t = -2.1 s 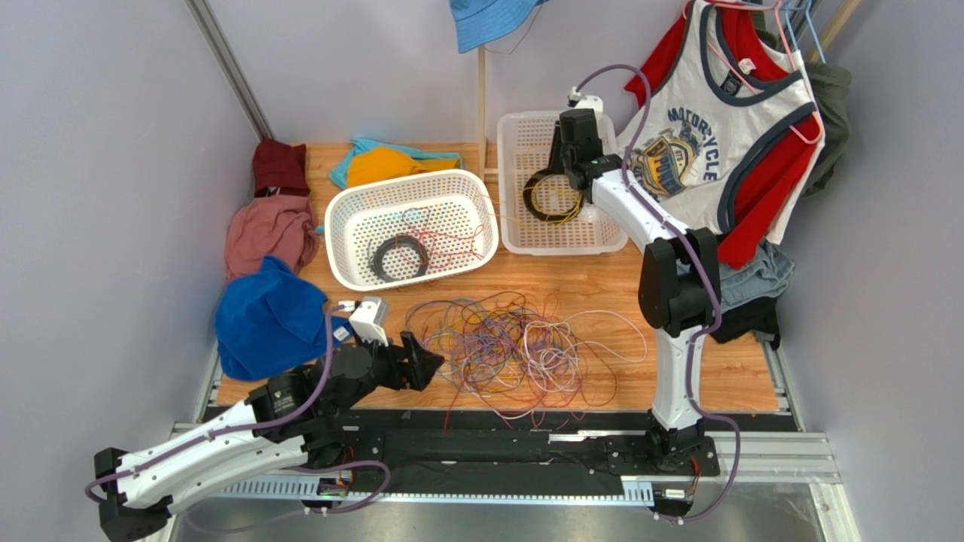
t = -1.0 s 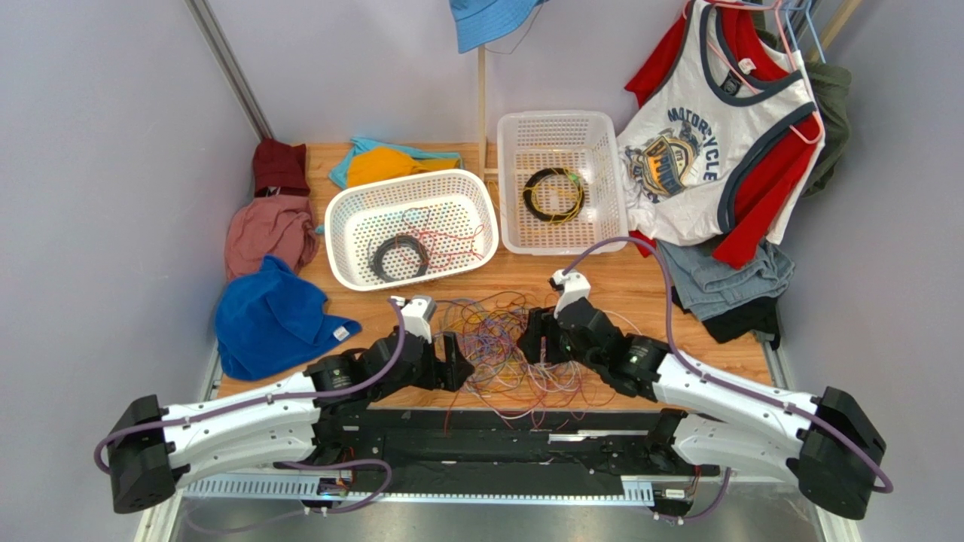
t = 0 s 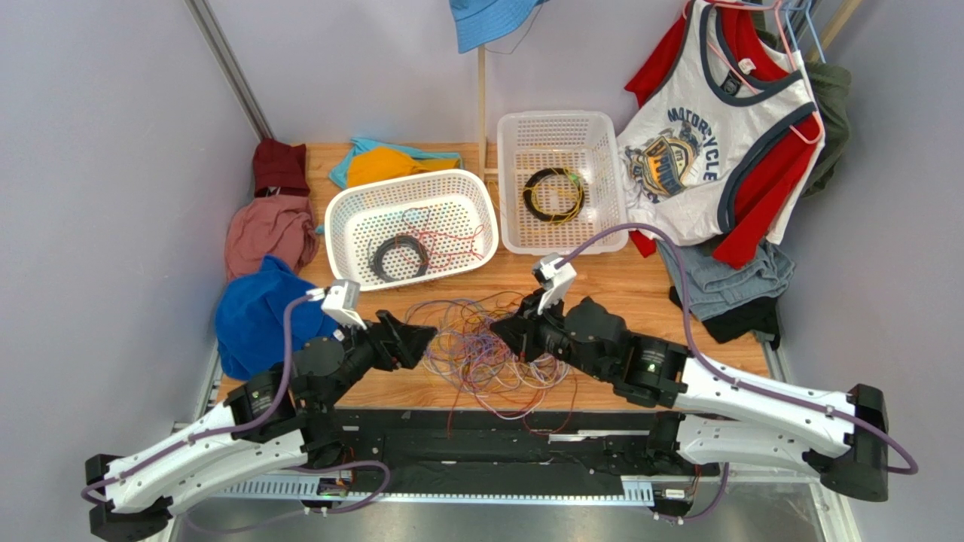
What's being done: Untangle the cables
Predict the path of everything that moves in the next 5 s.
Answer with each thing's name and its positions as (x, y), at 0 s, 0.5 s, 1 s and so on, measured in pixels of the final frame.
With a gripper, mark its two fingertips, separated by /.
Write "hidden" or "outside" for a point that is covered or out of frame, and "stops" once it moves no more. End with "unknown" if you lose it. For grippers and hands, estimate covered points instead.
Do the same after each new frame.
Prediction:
thin pink cable: (497, 336) (507, 344) (500, 340) (487, 333) (465, 320) (449, 297) (467, 289) stops
robot's left gripper: (406, 325)/(436, 327) (402, 323)/(434, 326) (462, 327)/(485, 351) (479, 319)/(492, 341) (434, 262)/(434, 262) (441, 222)/(441, 222) (476, 239)/(476, 239) (469, 242)/(469, 242) (453, 235)/(453, 235) (463, 239)/(463, 239) (477, 243)/(477, 243)
robot's right gripper: (494, 323)/(494, 323) (533, 350)/(533, 350) (516, 314)/(516, 314) (499, 319)/(499, 319) (524, 328)/(539, 318) (492, 329)/(509, 314) (476, 321)/(491, 301) (484, 291)/(484, 291) (474, 297)/(500, 281) (491, 307)/(513, 287) (468, 302)/(490, 279)

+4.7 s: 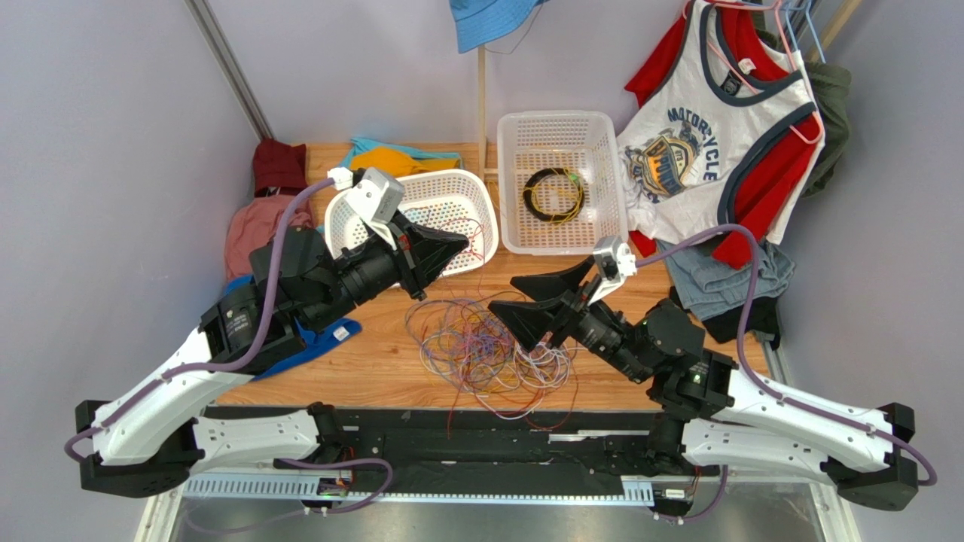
thin pink cable: (462, 291) (464, 291) (407, 276) (362, 267) (372, 232) (408, 193) (420, 215) (428, 228) stops
robot's left gripper: (468, 239)/(468, 239) (477, 246)/(477, 246) (443, 236)/(443, 236) (330, 200)/(330, 200) (371, 146)/(371, 146) (379, 97)/(379, 97) (407, 137)/(407, 137) (372, 158)/(417, 154) (447, 302)/(484, 310) (474, 324)/(506, 333) (491, 344)/(514, 351)
robot's right gripper: (490, 302)/(511, 280) (469, 288)/(487, 275) (519, 250)/(522, 249) (588, 237)/(590, 237) (566, 261)/(576, 259) (576, 278)/(585, 276) (561, 297)/(570, 295) (562, 296)/(572, 294) (564, 312)/(573, 311) (563, 321)/(572, 321) (564, 321)/(574, 321)

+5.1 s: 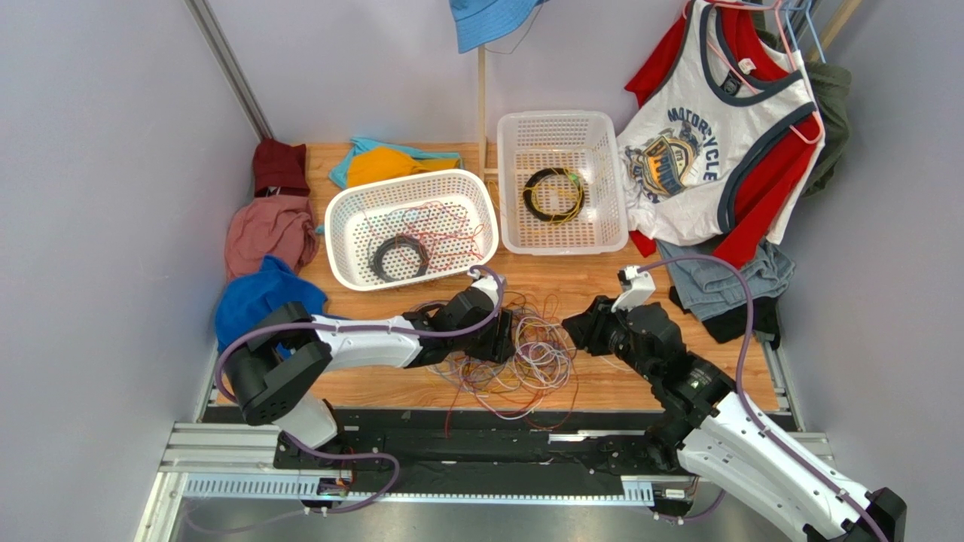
thin pink cable: (496, 339) (493, 331) (478, 308) (485, 313) (485, 314) (488, 316) (570, 282) (584, 256) (593, 251) (588, 262) (468, 247)
robot's left gripper: (493, 345)/(514, 352) (492, 317)/(492, 317) (475, 260)/(475, 260) (492, 280)/(492, 280) (495, 282)/(495, 282) (492, 285)/(492, 285) (441, 298)/(476, 316) (440, 318)/(471, 332) (494, 310)/(518, 342) (539, 308)/(539, 308) (480, 224)/(480, 224)
robot's right gripper: (565, 321)/(574, 321) (575, 311)/(589, 310) (567, 304)/(577, 298) (524, 312)/(530, 301) (490, 324)/(499, 312) (489, 299)/(489, 299) (603, 231)/(603, 231) (605, 189)/(605, 189) (586, 182)/(586, 182) (584, 194)/(584, 194) (590, 276)/(607, 265)

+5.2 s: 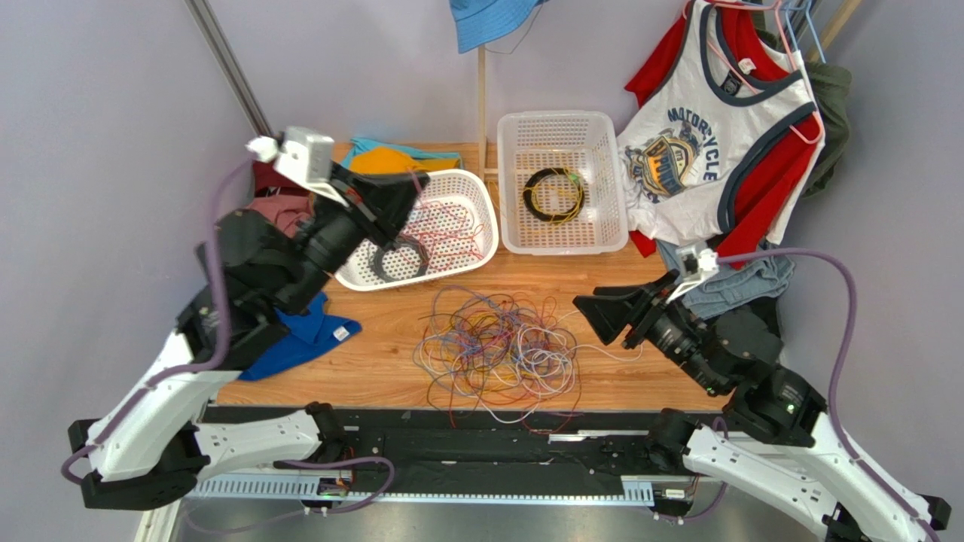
thin pink cable: (401, 236) (363, 212) (368, 160) (369, 131) (368, 96) (386, 124) (404, 197) (416, 217) stops
robot's left gripper: (432, 175)/(432, 175) (399, 142)/(399, 142) (363, 76)/(363, 76) (340, 18)/(340, 18) outside (355, 16)/(355, 16) (384, 126)/(384, 126) (358, 152)/(400, 142) (437, 257)/(474, 262) (485, 332)/(519, 346) (496, 342)/(496, 342)
robot's right gripper: (576, 297)/(594, 289) (573, 317)/(590, 311) (574, 319)/(591, 314) (563, 319)/(581, 312) (554, 321)/(572, 314) (557, 328)/(574, 322) (550, 332)/(566, 326) (554, 331)/(570, 326) (556, 340)/(571, 336) (559, 342)/(573, 339) (570, 345)/(584, 343)

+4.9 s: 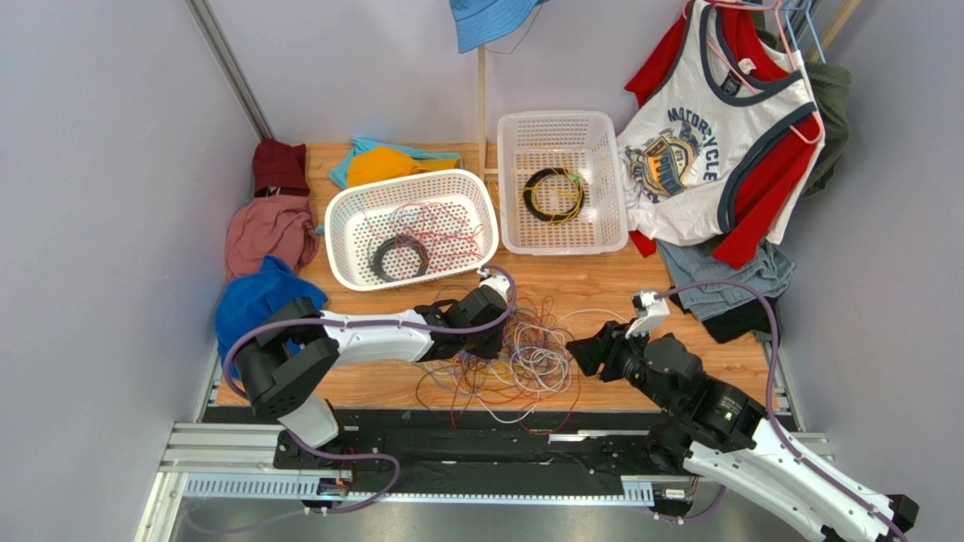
red cable: (487, 351) (492, 314) (491, 321) (495, 322) (497, 322) (526, 300) (570, 267) (555, 263) (551, 263) (542, 267) (535, 275)
robot's left gripper: (497, 346)/(499, 346) (488, 274)/(488, 274) (491, 287)/(491, 287) (499, 294)/(499, 294) (501, 297)/(501, 297) (453, 293)/(488, 309) (447, 315)/(476, 329) (477, 281)/(498, 315) (500, 299)/(515, 344) (522, 316)/(535, 354) (499, 281)/(499, 281)
robot's right gripper: (569, 345)/(582, 343) (575, 344)/(589, 342) (575, 336)/(587, 333) (536, 311)/(549, 306) (515, 305)/(525, 299) (561, 255)/(561, 255) (631, 179)/(631, 179) (583, 192)/(583, 192) (576, 200)/(576, 200) (565, 209)/(565, 209) (577, 243)/(589, 232)

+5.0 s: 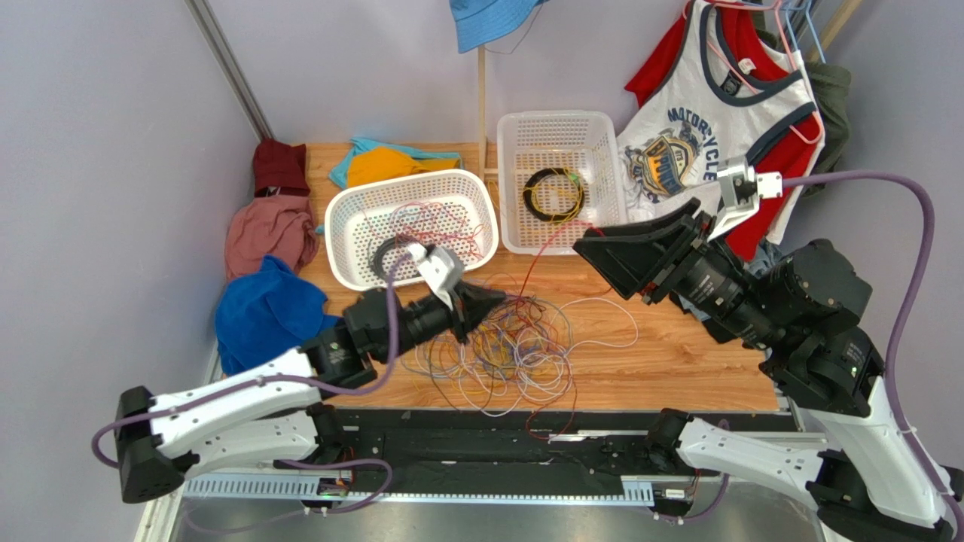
red cable: (539, 279) (423, 189) (423, 169) (393, 143) (400, 156) (428, 188) (426, 204) (422, 220) stops
robot's left gripper: (505, 293)/(505, 293) (411, 153)/(411, 153) (396, 105)/(396, 105) (368, 69)/(368, 69) (381, 81)/(381, 81) (390, 174)/(390, 174) (372, 178)/(372, 178) (345, 212)/(385, 202) (387, 224)/(424, 218) (434, 336)/(466, 343) (423, 342)/(455, 345)
robot's right gripper: (576, 238)/(586, 228) (552, 319)/(570, 312) (563, 329)/(579, 323) (564, 330)/(581, 324) (558, 336)/(575, 330) (561, 337)/(578, 332) (559, 341)/(576, 336) (559, 340)/(575, 335) (557, 344)/(573, 340) (549, 356)/(566, 352) (532, 357)/(552, 352)

